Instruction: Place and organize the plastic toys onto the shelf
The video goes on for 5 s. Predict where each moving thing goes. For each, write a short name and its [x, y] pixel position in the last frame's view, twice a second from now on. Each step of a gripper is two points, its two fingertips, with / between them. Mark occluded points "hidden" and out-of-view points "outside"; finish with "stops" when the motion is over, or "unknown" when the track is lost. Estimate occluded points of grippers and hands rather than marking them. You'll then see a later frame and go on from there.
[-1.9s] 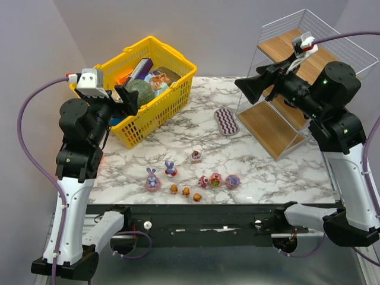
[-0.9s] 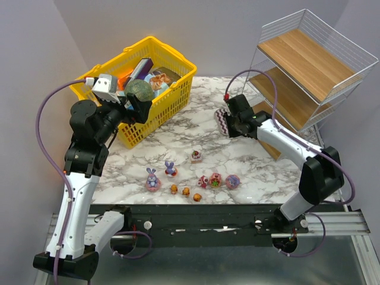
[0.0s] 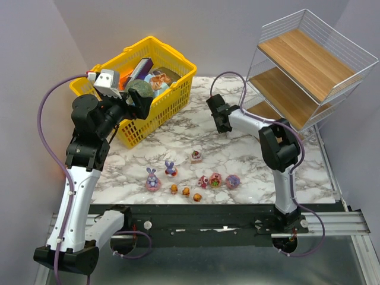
purple bunny toy on frilly pink base: [233, 182] [233, 182] [233, 182] [233, 182] [233, 182] [233, 182] [233, 182] [229, 164] [245, 101] [250, 88] [251, 91]
robot's left gripper: [130, 93]/[152, 97] [131, 91]/[153, 95] [125, 99]/[145, 94] [143, 116]/[161, 117] [164, 121]/[180, 126] [168, 121]/[183, 125] [170, 120]/[185, 125] [175, 121]/[189, 127] [178, 120]/[191, 129] [175, 122]/[188, 132] [186, 108]/[198, 120]
robot's right gripper: [226, 131]/[226, 131] [225, 114]/[225, 114] [221, 111]/[230, 109] [221, 137]/[235, 133] [221, 171]/[231, 166] [228, 177]/[237, 174] [232, 179]/[234, 179] [234, 164]/[234, 164] [250, 100]/[250, 100] [306, 50]/[306, 50] [308, 59]/[308, 59]

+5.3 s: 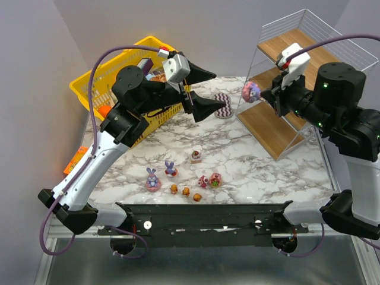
purple bunny toy on frilly pink base: [251, 92] [236, 118] hidden hidden [246, 119] [269, 92] [297, 80] [306, 87] [304, 90] [289, 77] [284, 75]
robot's left gripper: [215, 75]/[225, 101] [242, 106]/[243, 134] [240, 107]/[242, 135] [245, 125]/[245, 135] [245, 122]/[246, 132] [263, 92]/[268, 101] [307, 74]/[310, 83] [311, 76]/[314, 85] [306, 83]/[309, 91] [294, 73]/[297, 82] [290, 69]/[293, 77]
robot's right gripper: [264, 91]/[264, 91] [249, 116]/[249, 116] [245, 123]/[245, 123] [245, 124]/[245, 124] [250, 125]/[259, 118] [285, 95]/[307, 84] [325, 99]/[343, 84] [345, 60]/[367, 60] [289, 47]/[316, 45] [292, 60]/[310, 58] [282, 67]/[292, 64]

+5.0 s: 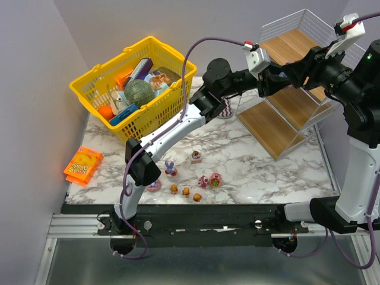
purple bunny toy on frilly pink base: [284, 75] [283, 74] [285, 72] [295, 71] [308, 74] [316, 74] [319, 77] [320, 75] [320, 78] [321, 81] [322, 80]
robot's left gripper: [290, 69]/[293, 77] [289, 67]/[291, 75] [288, 64]/[291, 76] [281, 62]/[288, 86] [267, 66]/[274, 90] [259, 68]/[267, 91] [254, 69]/[263, 92] [253, 68]/[262, 90] [254, 68]/[262, 91] [254, 69]/[262, 91] [251, 67]/[259, 89]
robot's right gripper: [282, 67]/[292, 64] [283, 67]/[286, 66] [286, 65]/[286, 65] [299, 61]/[299, 61] [315, 65]/[315, 65] [323, 66]/[323, 66] [323, 68]/[323, 68] [324, 67]/[325, 67] [321, 69]/[326, 68] [321, 66]/[336, 63] [319, 56]/[344, 49]

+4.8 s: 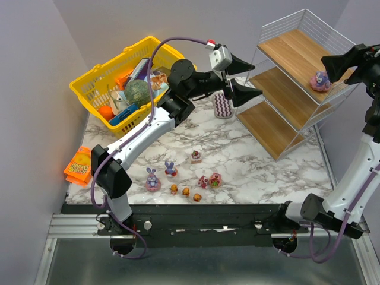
tall purple bunny toy on round pink base: [153, 180] [153, 180] [153, 180] [153, 180] [152, 181] [151, 182] [150, 183] [150, 178] [156, 140] [202, 113] [223, 100]
robot's left gripper: [254, 67]/[262, 89] [230, 71]/[243, 91] [177, 103]/[197, 115] [153, 105]/[176, 113] [129, 109]/[154, 112] [128, 111]/[154, 114] [128, 110]/[154, 114] [128, 110]/[154, 114] [126, 108]/[152, 112] [184, 85]/[203, 101] [212, 83]/[225, 105]
robot's right gripper: [323, 57]/[346, 52] [281, 75]/[299, 63] [216, 139]/[228, 131] [173, 161]/[181, 151] [144, 170]/[149, 158] [146, 173]/[148, 165] [147, 172]/[147, 172] [147, 170]/[147, 170] [156, 117]/[156, 117] [206, 96]/[206, 96] [231, 88]/[231, 88]

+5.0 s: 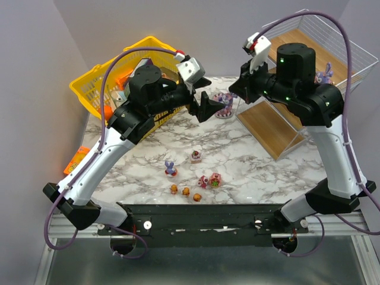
tall purple bunny toy on round pink base: [223, 100] [232, 96] [233, 96] [239, 97] [253, 89] [269, 74] [277, 68] [278, 68] [273, 64] [283, 61] [297, 58]
robot's left gripper: [212, 83]/[225, 105] [235, 86]/[240, 102] [242, 88]/[245, 98] [247, 89]/[250, 97] [258, 76]/[263, 83] [279, 60]/[284, 67] [283, 56]/[288, 63] [283, 57]/[288, 64] [278, 53]/[287, 66] [258, 49]/[271, 68] [246, 67]/[258, 86]
robot's right gripper: [231, 88]/[231, 88] [240, 84]/[240, 84] [242, 84]/[242, 84] [247, 82]/[247, 82] [259, 73]/[281, 66] [294, 39]/[322, 37] [281, 51]/[295, 47] [271, 55]/[282, 51] [278, 51]/[278, 51] [292, 43]/[292, 43] [309, 39]/[309, 39]

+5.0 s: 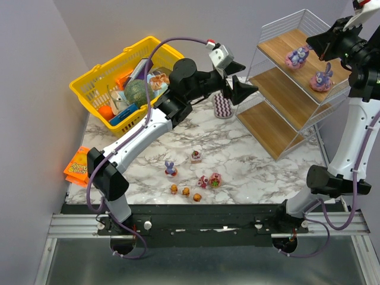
robot's left gripper: [246, 67]/[258, 86] [236, 82]/[248, 99] [233, 89]/[245, 106] [232, 89]/[244, 105] [232, 89]/[243, 105] [220, 92]/[233, 108] [172, 108]/[193, 114] [156, 154]/[176, 149] [160, 171]/[177, 169] [167, 168]/[182, 166] [166, 169]/[183, 167]
robot's right gripper: [309, 39]/[309, 39] [312, 41]/[312, 41] [312, 43]/[312, 43] [309, 45]/[314, 44] [308, 39]/[322, 38] [317, 27]/[334, 24] [256, 63]/[272, 52] [213, 96]/[226, 87] [212, 102]/[226, 96] [213, 104]/[227, 98] [214, 104]/[228, 98]

